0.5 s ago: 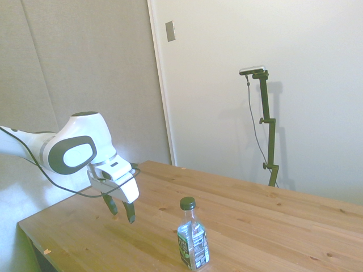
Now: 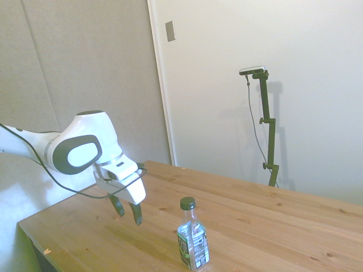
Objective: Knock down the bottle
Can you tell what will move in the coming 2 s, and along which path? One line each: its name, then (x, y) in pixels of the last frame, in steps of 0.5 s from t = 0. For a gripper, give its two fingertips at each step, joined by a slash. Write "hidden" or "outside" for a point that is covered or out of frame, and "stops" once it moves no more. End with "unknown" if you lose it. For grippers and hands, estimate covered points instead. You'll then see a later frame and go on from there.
gripper: (138, 220)/(123, 212) (156, 226)/(144, 218) (166, 228)/(161, 224) (168, 221)/(168, 221) (179, 217)/(179, 217)

